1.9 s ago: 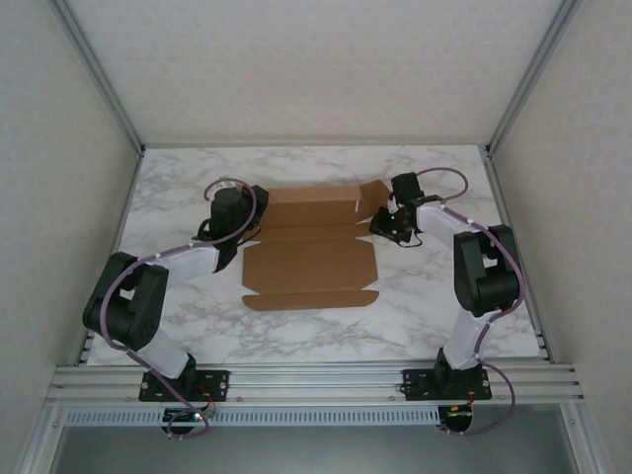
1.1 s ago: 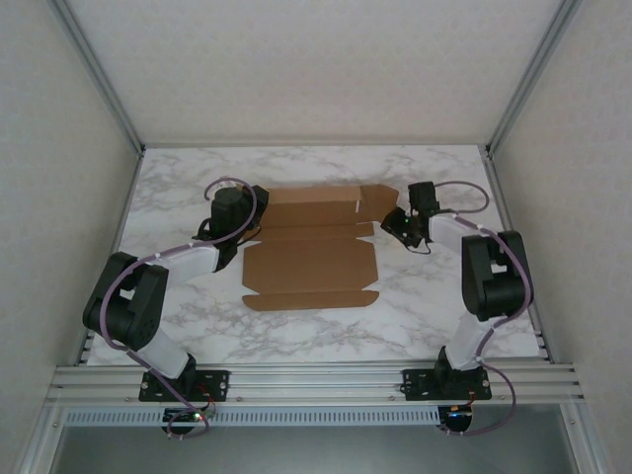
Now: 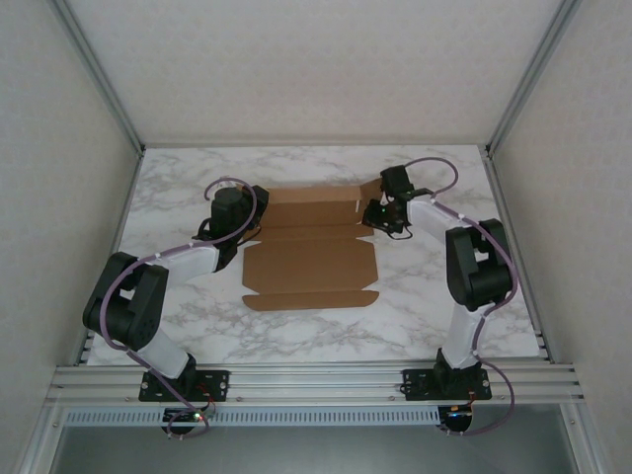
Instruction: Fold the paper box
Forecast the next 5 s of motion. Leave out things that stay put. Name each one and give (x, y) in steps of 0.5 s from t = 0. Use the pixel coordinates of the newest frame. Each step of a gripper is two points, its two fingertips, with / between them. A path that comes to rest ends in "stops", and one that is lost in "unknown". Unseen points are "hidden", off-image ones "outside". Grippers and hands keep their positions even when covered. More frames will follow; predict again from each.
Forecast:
robot's right gripper: (368, 222)/(376, 225) (363, 227)/(377, 232) (363, 227)/(371, 231) (357, 223)/(363, 227) (347, 225)/(354, 231) (355, 226)/(363, 231) (413, 220)/(415, 222) (400, 200)/(406, 203) (378, 211)/(386, 213) (364, 218)/(373, 219) (364, 229)/(372, 226)

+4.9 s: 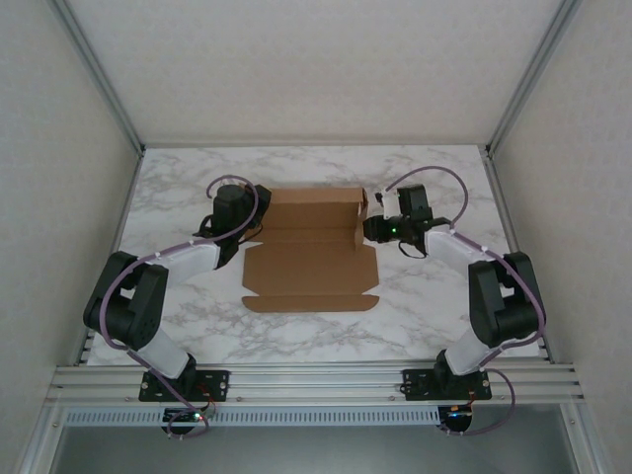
robot's left gripper: (267, 192)/(267, 191) (267, 191)/(267, 191) (269, 192)/(269, 191) (271, 191)/(271, 190) (271, 191)/(271, 190) (273, 192)/(273, 191) (277, 193)/(277, 192) (277, 193)/(277, 193) (278, 194)/(278, 193) (280, 198)/(280, 197) (285, 198)/(285, 197)
robot's right gripper: (365, 228)/(374, 226) (360, 219)/(369, 215) (357, 214)/(368, 206) (358, 211)/(366, 205) (364, 205)/(369, 203) (364, 206)/(375, 205) (361, 216)/(388, 212) (373, 196)/(391, 199) (364, 178)/(378, 187) (313, 195)/(322, 212) (304, 196)/(308, 210)

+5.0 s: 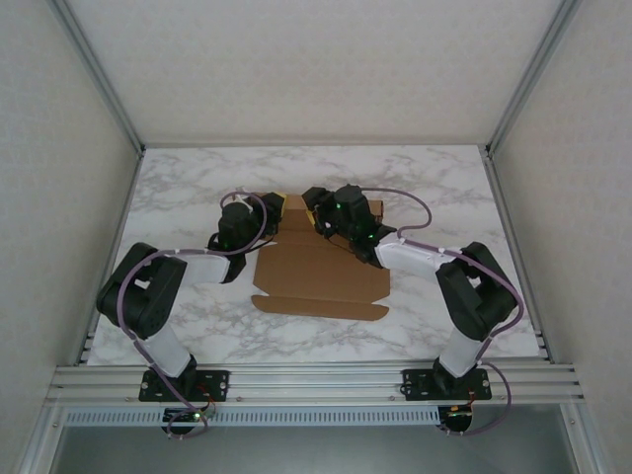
brown cardboard box: (320, 256) (319, 256) (325, 256) (338, 257) (343, 258) stops
robot's left gripper: (285, 198)/(285, 197) (285, 198)/(285, 196) (262, 214)/(266, 202) (248, 197)/(258, 187) (276, 210)/(285, 203) (289, 219)/(298, 212) (299, 213)/(303, 209) (277, 215)/(285, 209) (270, 250)/(279, 244) (271, 255)/(283, 248) (277, 249)/(287, 244)
robot's right gripper: (304, 196)/(308, 209) (304, 200)/(305, 203) (315, 201)/(315, 201) (327, 202)/(327, 203) (327, 207)/(327, 207) (326, 207)/(326, 208) (323, 208)/(323, 209) (328, 209)/(328, 209) stops

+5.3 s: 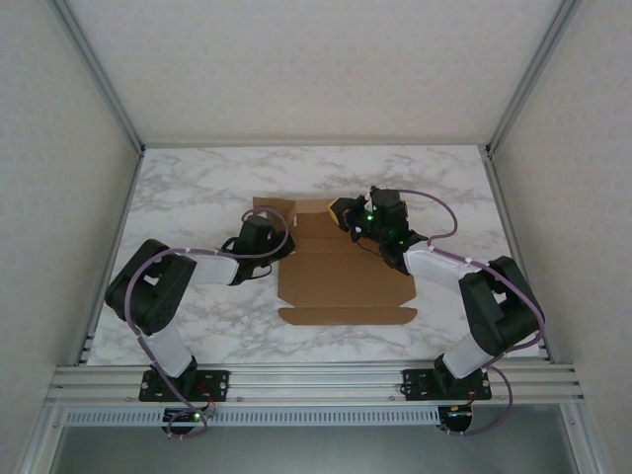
robot's left gripper: (282, 244)/(290, 240) (292, 241)/(299, 237) (300, 245)/(308, 241) (288, 246)/(295, 242) (234, 216)/(242, 211) (222, 220)/(231, 213) (232, 206)/(245, 204) (250, 215)/(266, 217) (254, 223)/(265, 227) (264, 226)/(265, 226) (279, 218)/(280, 218)

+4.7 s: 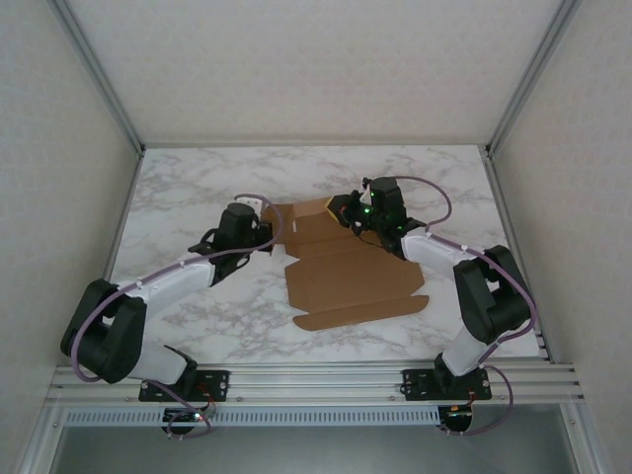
robot's left gripper: (267, 225)/(267, 225) (279, 218)/(280, 218) (268, 204)/(286, 205) (200, 190)/(219, 184) (256, 212)/(273, 213) (266, 224)/(283, 225) (277, 236)/(295, 238) (285, 236)/(303, 242) (293, 228)/(308, 234) (293, 220)/(298, 222) (296, 219)/(300, 219)
robot's right gripper: (326, 206)/(326, 206) (329, 205)/(329, 205) (328, 207)/(328, 207) (327, 208)/(327, 209) (327, 208)/(327, 209) (328, 208)/(328, 209) (328, 210)/(328, 211) (328, 212)/(328, 213) (328, 214)/(329, 214) (326, 219)/(328, 222) (328, 224)/(330, 227)

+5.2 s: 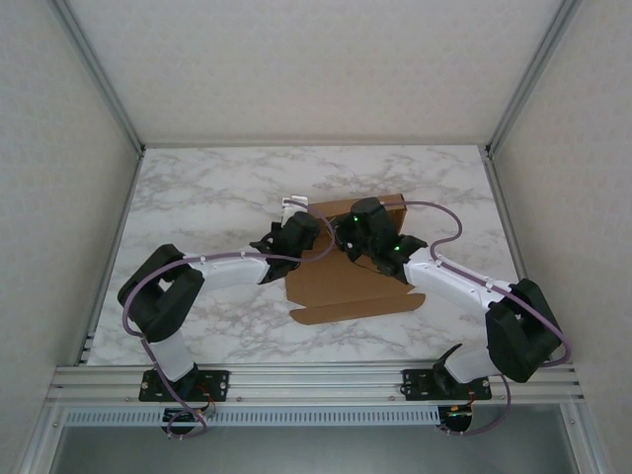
brown cardboard box: (352, 260) (345, 263) (339, 270) (338, 270) (338, 271) (338, 267) (339, 265) (340, 265) (338, 266) stops
robot's left gripper: (293, 218)/(297, 219) (286, 223)/(293, 223) (289, 222)/(291, 222) (287, 221)/(290, 221) (288, 220)/(291, 221) (287, 220)/(290, 221) (285, 220)/(289, 220) (280, 226)/(292, 227) (279, 228)/(290, 228) (282, 224)/(284, 224) (269, 228)/(291, 228)
robot's right gripper: (329, 228)/(330, 229) (332, 224)/(335, 230) (352, 205)/(361, 228) (353, 210)/(357, 228) (354, 214)/(360, 240) (349, 214)/(353, 232) (350, 216)/(350, 220) (350, 219)/(350, 222) (350, 220)/(350, 222) (345, 225)/(345, 225) (347, 225)/(348, 226)

